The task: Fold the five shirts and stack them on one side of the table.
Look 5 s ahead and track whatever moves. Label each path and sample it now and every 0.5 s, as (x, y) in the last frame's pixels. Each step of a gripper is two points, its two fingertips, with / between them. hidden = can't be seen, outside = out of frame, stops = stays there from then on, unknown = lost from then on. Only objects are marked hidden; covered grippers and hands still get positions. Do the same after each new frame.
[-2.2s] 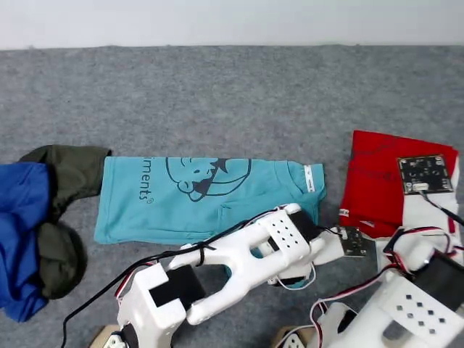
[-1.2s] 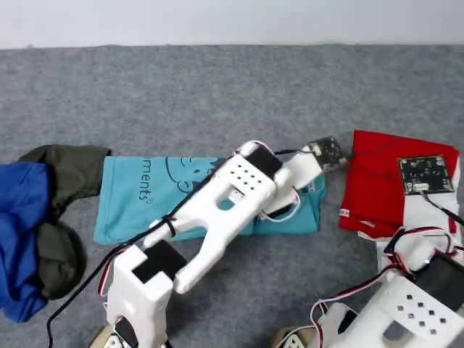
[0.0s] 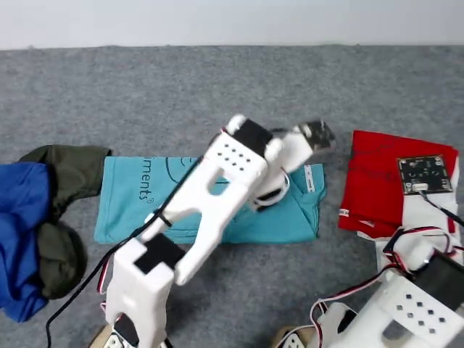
teal printed shirt: (210, 200) (210, 200) (210, 200) (210, 200) (210, 200) (210, 200) (211, 200) (212, 201) (222, 200) (244, 198) (256, 196)
left gripper: (235, 202)/(250, 211) (209, 197)/(225, 203) (183, 193)/(200, 196) (157, 188)/(175, 189) (97, 193)/(126, 193) (90, 199)/(125, 197) (101, 202)/(124, 200) (118, 200)/(126, 200) (148, 185)/(154, 186) (210, 183)/(216, 185) (245, 179)/(250, 182)

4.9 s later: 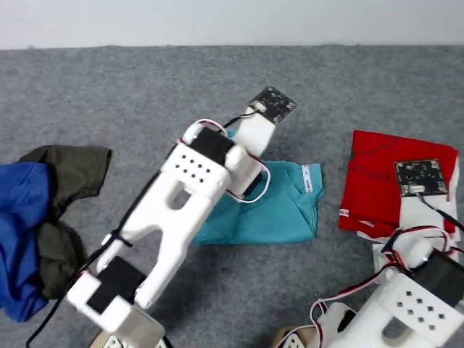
teal printed shirt: (252, 196) (262, 197) (263, 200) (262, 202) stops
left gripper: (238, 181)/(244, 184) (269, 176)/(275, 180) (277, 185)/(284, 189) (270, 201)/(279, 206) (262, 210)/(272, 217) (246, 196)/(257, 201) (231, 182)/(241, 186) (218, 168)/(230, 171) (220, 153)/(232, 157) (193, 144)/(207, 148) (121, 149)/(137, 150)
right gripper: (384, 254)/(394, 258) (384, 254)/(394, 258) (383, 255)/(394, 259) (383, 256)/(393, 260) (382, 257)/(393, 260) (381, 258)/(392, 261) (380, 258)/(391, 262) (378, 258)/(390, 262) (370, 256)/(383, 259) (350, 241)/(367, 242) (313, 207)/(334, 202)

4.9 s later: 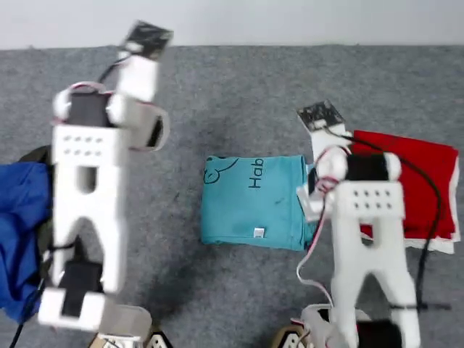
teal printed shirt: (260, 202) (260, 202) (260, 202) (260, 202) (260, 202) (273, 201) (272, 202) (270, 198) (273, 184) (273, 177) (273, 171)
left gripper: (129, 146)/(145, 148) (90, 157)/(106, 157) (90, 157)/(106, 157) (90, 157)/(106, 157) (90, 163)/(106, 164) stops
right gripper: (316, 211)/(336, 207) (300, 190)/(326, 186) (291, 189)/(320, 183) (292, 186)/(320, 181) (298, 189)/(311, 185) (321, 189)/(331, 188) (315, 190)/(330, 190) (304, 184)/(323, 184) (307, 163)/(320, 159) (301, 146)/(320, 144) (295, 129)/(320, 128)

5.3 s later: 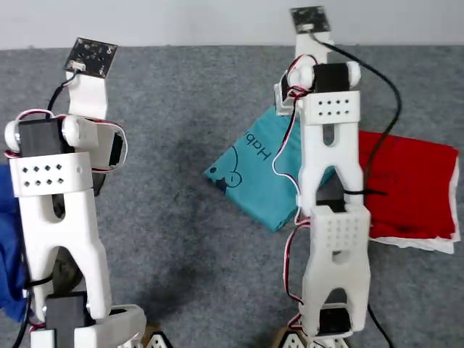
teal printed shirt: (273, 167) (273, 167) (271, 167) (275, 167) (286, 163) (322, 154) (369, 150) (389, 162) (393, 173) stops
right gripper: (291, 119)/(320, 119) (277, 146)/(312, 151) (272, 169)/(310, 176) (280, 167)/(304, 173) (296, 155)/(309, 158) (332, 144)/(341, 145) (377, 141)/(386, 144) (405, 154)/(413, 158) (422, 158)/(431, 163) (430, 159)/(441, 165) (437, 159)/(450, 167)

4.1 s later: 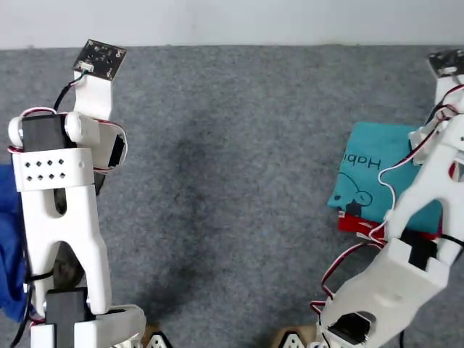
royal blue shirt: (20, 236) (20, 236) (20, 236) (20, 236) (20, 236) (20, 236) (20, 236) (23, 221) (81, 173) (123, 174) (165, 176)
left gripper: (90, 165)/(106, 166) (89, 165)/(105, 167) (87, 166)/(103, 168) (67, 173)/(86, 174) outside outside outside (7, 168)/(14, 169) (160, 104)/(166, 106) (154, 115)/(164, 118) (148, 126)/(163, 130)
right gripper: (425, 159)/(434, 163) (431, 159)/(443, 165) (438, 159)/(452, 167) (425, 177)/(441, 185) (396, 221)/(412, 229) (382, 245)/(397, 252) stops

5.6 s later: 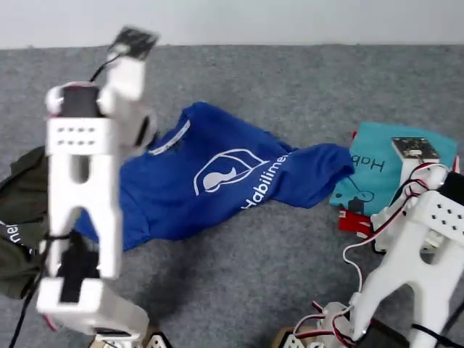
royal blue shirt: (207, 178) (207, 178) (207, 178) (208, 178) (218, 172) (241, 162) (227, 149) (209, 168) (204, 171) (205, 166) (203, 165)
left gripper: (121, 148)/(146, 150) (68, 215)/(93, 215) (78, 220)/(97, 222) (91, 223)/(98, 225) (123, 174)/(130, 175) (197, 115)/(204, 118) (164, 73)/(171, 75) (79, 136)/(86, 133) (70, 148)/(76, 146) stops
right gripper: (381, 246)/(395, 254) (368, 265)/(383, 272) (368, 265)/(383, 272) (368, 265)/(383, 272) (355, 260)/(371, 266) (344, 264)/(361, 268) (341, 268)/(358, 270) (283, 245)/(302, 241) (233, 215)/(249, 207) (233, 162)/(245, 156) (217, 160)/(232, 151)

